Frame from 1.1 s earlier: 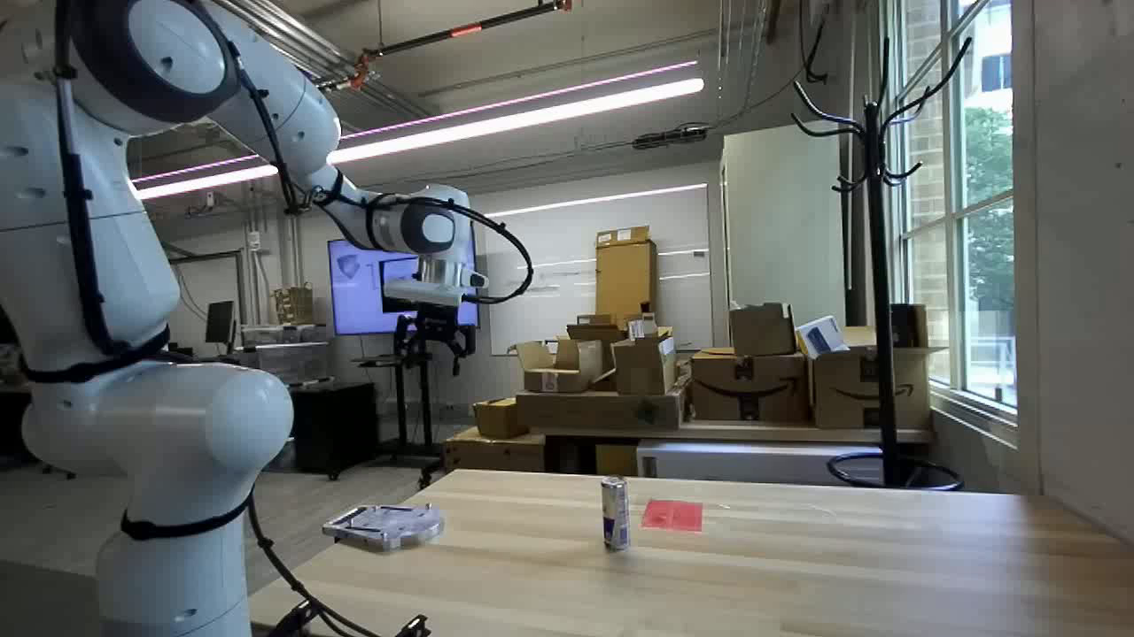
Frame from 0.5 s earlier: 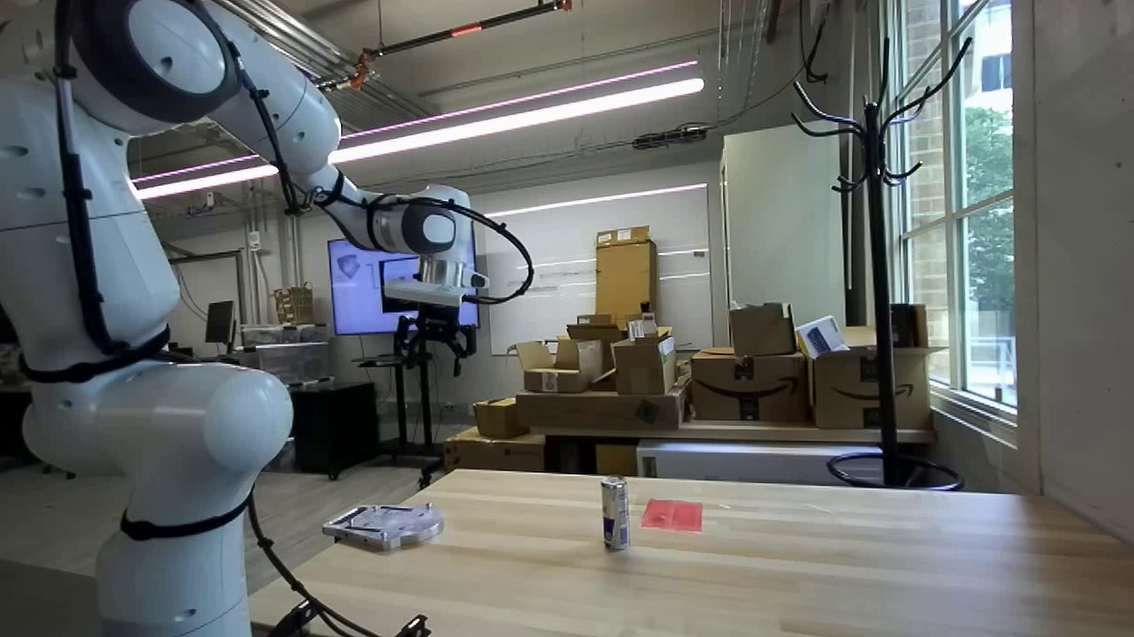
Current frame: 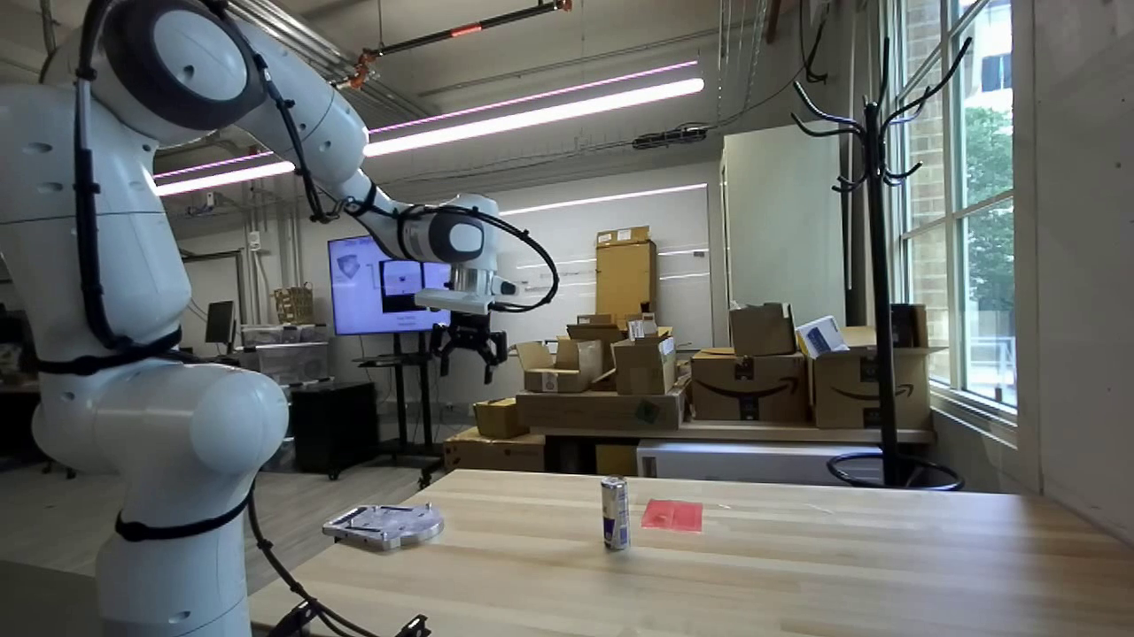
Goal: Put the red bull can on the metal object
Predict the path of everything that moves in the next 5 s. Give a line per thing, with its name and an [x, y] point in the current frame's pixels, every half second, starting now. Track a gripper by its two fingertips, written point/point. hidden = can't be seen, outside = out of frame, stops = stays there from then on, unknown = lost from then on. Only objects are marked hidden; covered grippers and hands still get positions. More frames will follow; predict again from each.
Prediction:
red bull can: [615, 513] [615, 513] [615, 513] [615, 513] [615, 513] [615, 513] [615, 513] [615, 513] [615, 513] [614, 512] [604, 490]
gripper: [486, 383]/[444, 377] [538, 403]/[500, 398] [569, 426]/[535, 418] [591, 445]/[558, 434] [612, 461]/[578, 451] [622, 469]/[587, 460] [631, 481]/[595, 472] [625, 495]/[590, 485] [627, 503]/[591, 493] [623, 506]/[600, 499] [617, 487]/[595, 482]

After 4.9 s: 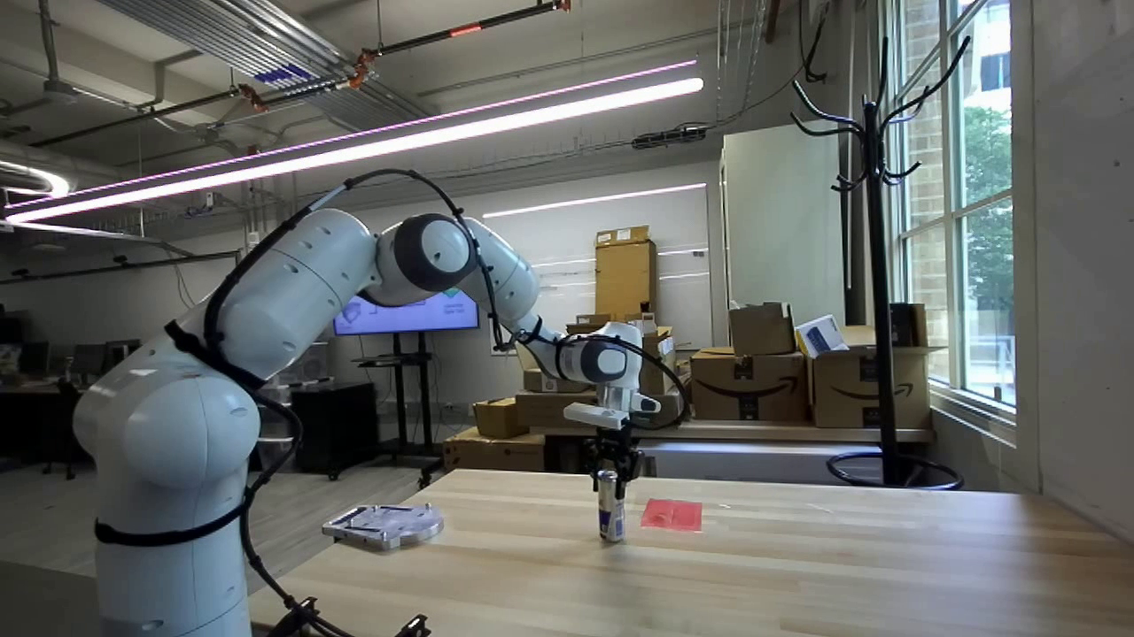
red bull can: [611, 506] [583, 445] [524, 442] [462, 444] [421, 461] [401, 478] [394, 487] stops
gripper: [620, 500]/[598, 493] [595, 440]/[573, 437] [529, 412]/[507, 413] [469, 426]/[447, 429] [431, 450]/[408, 453] [414, 466]/[391, 468] [407, 479]/[383, 481] [414, 476]/[382, 477] [428, 441]/[391, 443] [454, 402]/[416, 403] [493, 415]/[453, 414]

